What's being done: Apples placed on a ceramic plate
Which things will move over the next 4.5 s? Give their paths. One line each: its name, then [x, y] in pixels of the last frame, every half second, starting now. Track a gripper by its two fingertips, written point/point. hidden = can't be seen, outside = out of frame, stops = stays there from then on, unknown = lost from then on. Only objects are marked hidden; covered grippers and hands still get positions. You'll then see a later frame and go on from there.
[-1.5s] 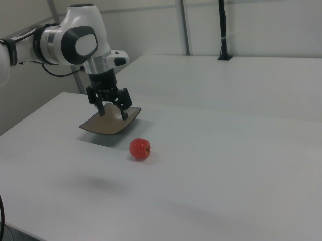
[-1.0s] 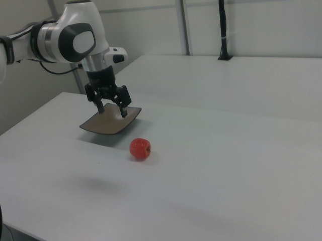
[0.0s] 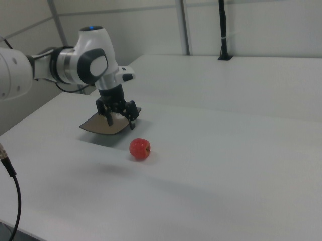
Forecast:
red apple: [140, 149] [140, 149] [140, 149] [141, 149] [130, 135] [118, 120] [113, 118] [109, 117] [111, 117] [113, 117]
gripper: [133, 128]/[113, 125] [145, 141]/[125, 140] [148, 146]/[129, 145] [147, 149]/[133, 148] [148, 136]/[134, 135] [125, 120]/[111, 119] [121, 123]/[104, 123] [122, 115]/[105, 115] [118, 114]/[100, 114] [119, 109]/[100, 106]

